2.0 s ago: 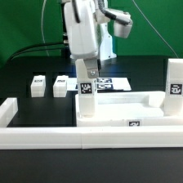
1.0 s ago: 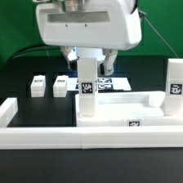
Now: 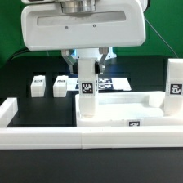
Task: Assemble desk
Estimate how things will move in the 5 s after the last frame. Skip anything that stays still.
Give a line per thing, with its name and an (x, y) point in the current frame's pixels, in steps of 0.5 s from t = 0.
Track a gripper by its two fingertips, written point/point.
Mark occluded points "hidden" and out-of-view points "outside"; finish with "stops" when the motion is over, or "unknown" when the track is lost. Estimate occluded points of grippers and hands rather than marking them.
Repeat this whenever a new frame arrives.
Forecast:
white desk leg: (176, 87) (176, 87) (176, 88) (176, 88) (176, 88) (176, 88) (176, 88) (174, 88) (175, 88) (178, 90) (178, 90)
gripper: (79, 73)/(95, 72) (80, 72)/(94, 73) (84, 72)/(90, 75) (84, 72)/(90, 77) (75, 72)/(98, 76) (68, 73)/(104, 75) (69, 75)/(107, 74) (79, 75)/(95, 74) (78, 75)/(94, 75) (79, 75)/(91, 77) (80, 75)/(89, 78)

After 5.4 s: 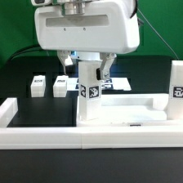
gripper: (73, 75)/(100, 78) (73, 77)/(109, 78) (73, 78)/(110, 77) (76, 79)/(106, 76) (83, 78)/(99, 77) (83, 78)/(99, 78) (84, 78)/(96, 80) (83, 78)/(97, 81) (75, 77)/(111, 79) (73, 78)/(111, 77) (71, 83)/(103, 79)

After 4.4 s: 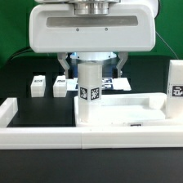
gripper: (74, 78)/(112, 77) (71, 82)/(105, 79) (73, 84)/(101, 79) (80, 83)/(95, 81) (79, 81)/(95, 82) (86, 80)/(99, 83) (77, 78)/(112, 81) (74, 80)/(112, 79) (76, 82)/(106, 77) (82, 81)/(99, 77) (83, 80)/(96, 78)

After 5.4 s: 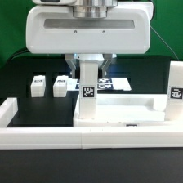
white desk leg: (88, 90) (84, 89) (80, 89) stops
white desk top: (131, 112) (128, 111) (125, 111) stops
white desk leg: (177, 91) (173, 92) (170, 92) stops
gripper: (80, 78)/(96, 78) (79, 76)/(95, 78) (72, 76)/(86, 78) (68, 67)/(98, 72) (94, 47)/(121, 51) (94, 49)/(120, 52) (106, 52)/(128, 57) (112, 54)/(129, 60) (118, 58)/(133, 64) (115, 63)/(123, 70) (118, 64)/(124, 71)

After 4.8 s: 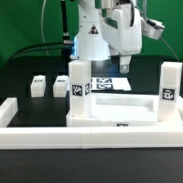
white desk leg: (80, 89) (80, 89) (80, 89) (80, 89) (80, 89) (85, 92) (85, 93) (87, 93) (93, 93) (118, 90) (142, 87)
white desk top: (125, 111) (125, 111) (125, 111) (125, 111) (125, 111) (129, 113) (128, 113) (124, 110) (124, 109) (120, 106) (117, 103)
white desk leg: (170, 92) (170, 92) (170, 92) (170, 92) (170, 92) (176, 92) (175, 92) (172, 88) (171, 85) (160, 77) (149, 69)
gripper: (116, 63)/(124, 70) (119, 65)/(121, 72) (114, 86)/(116, 98) (116, 96)/(118, 109) (117, 99)/(118, 107) (117, 102)/(118, 104) (117, 102)/(118, 104) (104, 100)/(105, 102) (101, 101)/(102, 102) (88, 98)/(91, 99) (87, 99)/(90, 99)

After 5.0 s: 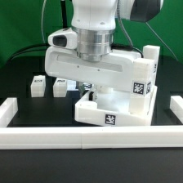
white desk leg: (142, 87) (162, 83) (161, 77) (159, 75) (160, 73) hidden hidden hidden hidden hidden hidden
white desk top: (117, 103) (131, 104) (125, 102) (119, 101) (120, 101) (120, 103) (120, 105) (121, 107) (123, 108) (129, 112) (130, 112)
white desk leg: (149, 69) (142, 69) (122, 67) (109, 67) hidden hidden hidden (79, 77) (84, 77) (88, 81) (86, 81)
gripper: (87, 99)/(90, 99) (95, 103)/(98, 103) (95, 103)/(98, 103) (92, 104)/(95, 103) (103, 108)/(105, 107) (107, 109)/(108, 107) (119, 113)/(119, 112) (130, 121)/(130, 120) (129, 122)/(128, 121) (136, 127)/(135, 125) (139, 120)/(137, 112)

